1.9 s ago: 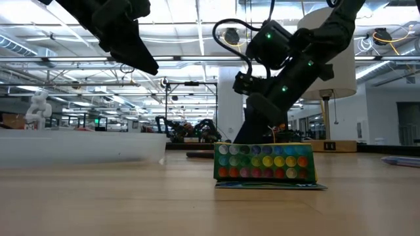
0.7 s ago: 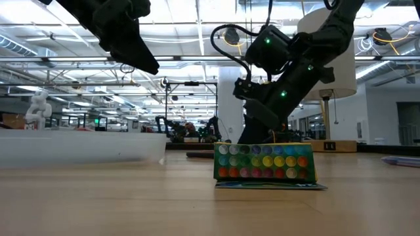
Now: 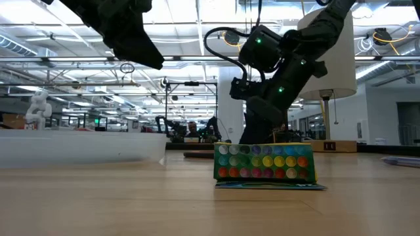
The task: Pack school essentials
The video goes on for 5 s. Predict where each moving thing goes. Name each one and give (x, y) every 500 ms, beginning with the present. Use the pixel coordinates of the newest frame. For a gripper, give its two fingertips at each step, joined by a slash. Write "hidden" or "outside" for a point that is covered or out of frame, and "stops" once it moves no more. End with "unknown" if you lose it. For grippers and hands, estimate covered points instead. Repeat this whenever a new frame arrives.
orange pencil with pink eraser cap: hidden hidden hidden hidden hidden (223, 47) (233, 0) hidden hidden (211, 0) (200, 17)
robot's left gripper: (163, 67)/(164, 62) (163, 67)/(164, 62) (166, 64)/(167, 58) (166, 63)/(167, 58) (167, 60)/(168, 54) (175, 37)/(173, 28) outside outside outside outside (206, 6)/(206, 5)
robot's right gripper: (244, 162)/(245, 161) (245, 159)/(247, 157) (245, 167)/(246, 165) (242, 161)/(242, 160) (243, 120)/(243, 120) (247, 59)/(247, 59) outside outside (216, 5)/(216, 6) (217, 2)/(217, 4) (215, 49)/(215, 56)

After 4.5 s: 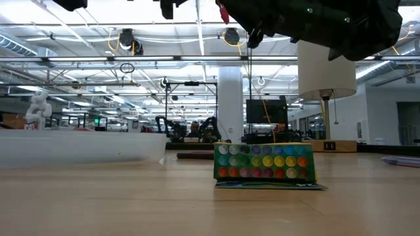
orange pencil with pink eraser cap: (211, 0) (200, 17) (188, 35) (178, 50) (177, 55) (180, 51) (196, 28) (213, 4) (213, 3) (188, 16) (121, 63)
robot's left gripper: outside (206, 6)/(206, 5) (178, 62)/(178, 61) (177, 69)/(177, 68) (181, 64)/(181, 63) (179, 66)/(178, 64) (182, 48)/(183, 39) (195, 34)/(198, 22) (198, 28)/(198, 26) (169, 36)/(169, 35) (90, 74)/(90, 73)
robot's right gripper: (217, 2)/(217, 4) (215, 49)/(215, 56) (213, 22)/(214, 34) (201, 7)/(201, 20) (177, 20)/(180, 29) (178, 26)/(179, 28) (197, 3)/(198, 4) outside outside (218, 29)/(218, 42) (253, 29)/(251, 41)

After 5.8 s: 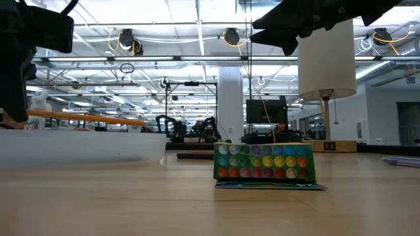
robot's left gripper: (22, 121)/(21, 120) (22, 133)/(20, 133) (42, 132)/(41, 132) (29, 136)/(29, 136) (52, 129)/(52, 129) (40, 129)/(40, 129) outside outside outside outside outside

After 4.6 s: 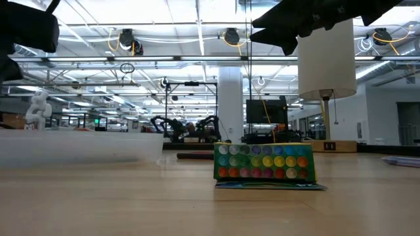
black pencil with orange eraser cap: hidden hidden hidden hidden hidden hidden hidden hidden (378, 114) (315, 89) (270, 80)
lavender pen: (407, 161) (407, 161) (407, 161) (407, 161) (407, 161) (407, 161) (399, 163) (392, 164) (386, 165) stops
robot's left gripper: outside (1, 107)/(1, 107) (57, 86)/(57, 85) (86, 63)/(86, 63) (97, 52)/(97, 52) (101, 54)/(100, 53) (102, 54)/(101, 53) (107, 50)/(107, 50) (153, 19)/(149, 7) (194, 21)/(194, 13) (231, 33)/(234, 37)
robot's right gripper: (253, 29)/(251, 41) (252, 29)/(251, 41) (270, 34)/(266, 48) (360, 59)/(353, 76) outside outside outside outside (408, 130)/(408, 130) (318, 94)/(318, 94) (282, 91)/(282, 92)

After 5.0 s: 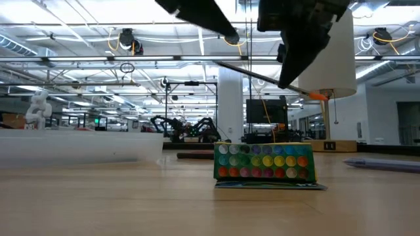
black pencil with orange eraser cap: (270, 80) (268, 80) (266, 79) (251, 82) (199, 36) hidden hidden hidden hidden hidden hidden
robot's left gripper: (231, 33)/(234, 37) (226, 67)/(227, 72) (226, 69)/(226, 71) (214, 75)/(213, 75) (168, 30)/(167, 30) outside outside outside outside (206, 2)/outside (172, 1)/outside
robot's right gripper: (282, 91)/(282, 92) (280, 92)/(279, 92) (278, 91)/(278, 91) (276, 65)/(271, 73) (292, 6)/(281, 18) outside outside outside outside outside outside

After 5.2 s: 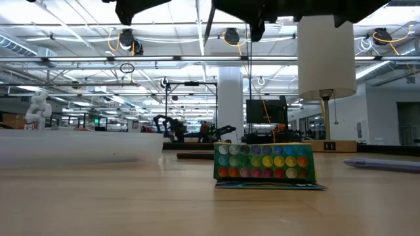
black pencil with orange eraser cap: (216, 0) (196, 20) (194, 25) (198, 35) (203, 46) (207, 56) (197, 62) (182, 71) (138, 47) (106, 73) (109, 97)
robot's left gripper: outside outside (198, 7)/outside outside (194, 2)/outside (192, 13)/(189, 6) (191, 10)/(189, 8) (172, 25)/(171, 23) outside (87, 31)/(85, 29) (85, 58)/(84, 56)
robot's right gripper: (213, 7)/(213, 7) (193, 35)/(193, 35) (191, 39)/(191, 40) (195, 56)/(196, 57) (207, 66)/(207, 66) (207, 66)/(207, 67) (207, 65)/(207, 67) (226, 49)/(226, 59) (268, 34)/(262, 48) (270, 27)/(264, 42) (269, 27)/(264, 41)

